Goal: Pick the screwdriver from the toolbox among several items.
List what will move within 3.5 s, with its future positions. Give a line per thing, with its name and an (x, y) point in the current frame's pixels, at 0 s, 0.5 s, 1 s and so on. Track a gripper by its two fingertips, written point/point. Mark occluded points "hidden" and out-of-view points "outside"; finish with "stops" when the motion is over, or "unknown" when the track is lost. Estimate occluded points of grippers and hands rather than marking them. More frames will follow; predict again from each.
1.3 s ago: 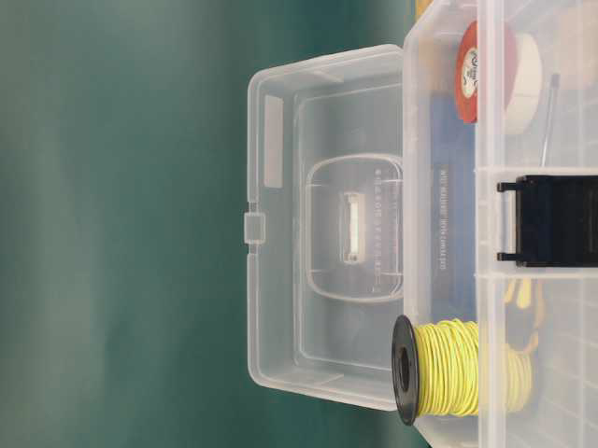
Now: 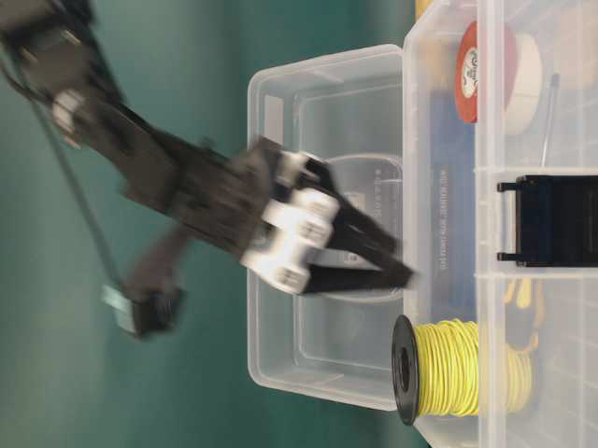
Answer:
yellow and black screwdriver: (534, 235) (515, 232) (426, 219) (324, 209) hidden hidden hidden hidden
black robot gripper: (414, 273)/(408, 283) (514, 272)/(510, 289) (432, 249)/(427, 261) (341, 240)/(331, 250) outside outside outside (199, 123)/(188, 138)

